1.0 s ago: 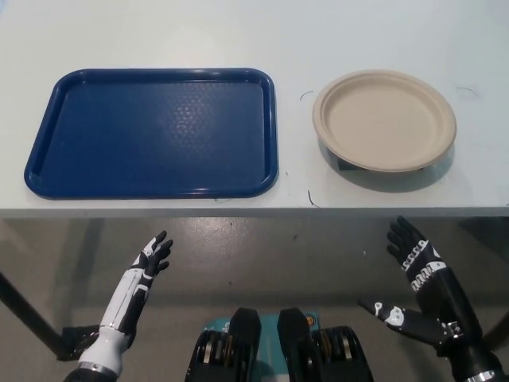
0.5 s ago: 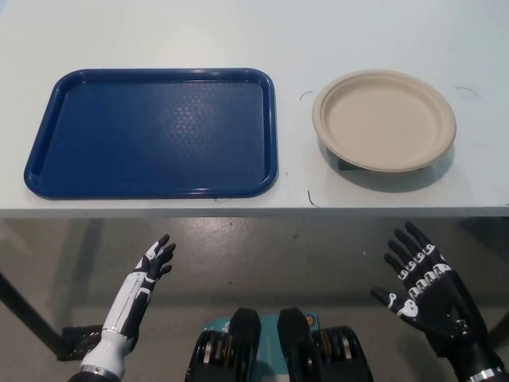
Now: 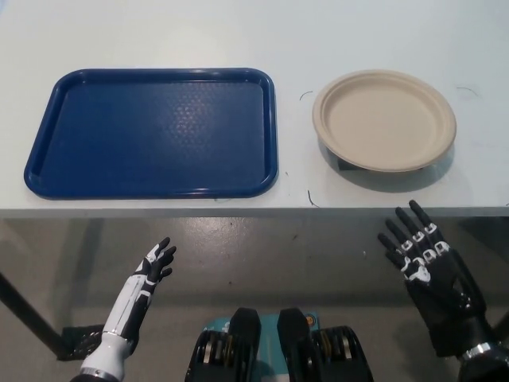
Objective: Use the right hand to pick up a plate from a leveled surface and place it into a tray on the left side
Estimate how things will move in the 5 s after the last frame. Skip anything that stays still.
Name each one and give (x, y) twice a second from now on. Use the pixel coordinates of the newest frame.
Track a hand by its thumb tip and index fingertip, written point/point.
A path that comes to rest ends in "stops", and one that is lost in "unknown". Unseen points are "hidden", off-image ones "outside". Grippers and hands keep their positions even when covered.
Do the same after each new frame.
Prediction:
beige paper plate: (384, 120) (384, 120) (384, 120) (384, 120) (384, 120) (384, 120) (384, 120) (384, 120) (385, 118) (393, 110) (413, 110)
left hand: (173, 257)/(169, 238) (173, 253)/(169, 234) (173, 248)/(170, 229) stops
right hand: (387, 254)/(411, 201) (399, 225)/(405, 187) (404, 209)/(395, 182) (400, 208)/(387, 186) (395, 202)/(384, 184) (395, 194)/(386, 178) (393, 176)/(388, 167) (391, 162)/(385, 161) (376, 156)/(381, 165) (380, 159)/(385, 171) (391, 160)/(398, 170)

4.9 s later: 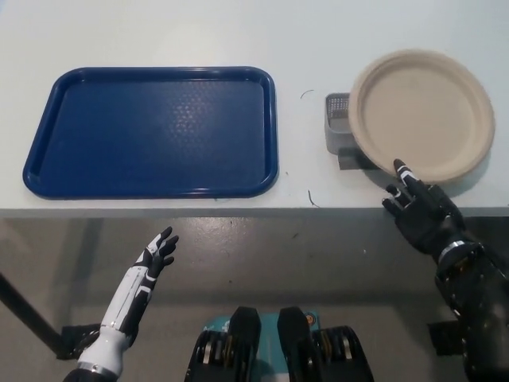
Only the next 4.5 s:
beige paper plate: (422, 116) (378, 85) (273, 85) (213, 64) (198, 92) (202, 101) (213, 111) stops
left hand: (173, 247)/(170, 228) (174, 246)/(171, 227) (176, 245)/(174, 225) (183, 240)/(181, 221) (190, 239)/(188, 220) (200, 247)/(200, 227) (204, 254)/(204, 234) (204, 259)/(204, 240) (201, 244)/(199, 225) (187, 234)/(183, 215)
right hand: (397, 161)/(403, 172) (368, 156)/(378, 165) (284, 151)/(300, 155) (223, 117)/(239, 118) (194, 133)/(207, 118) (200, 156)/(208, 127) (285, 188)/(288, 144) (302, 290)/(293, 227) (327, 281)/(347, 217) (345, 279)/(385, 218)

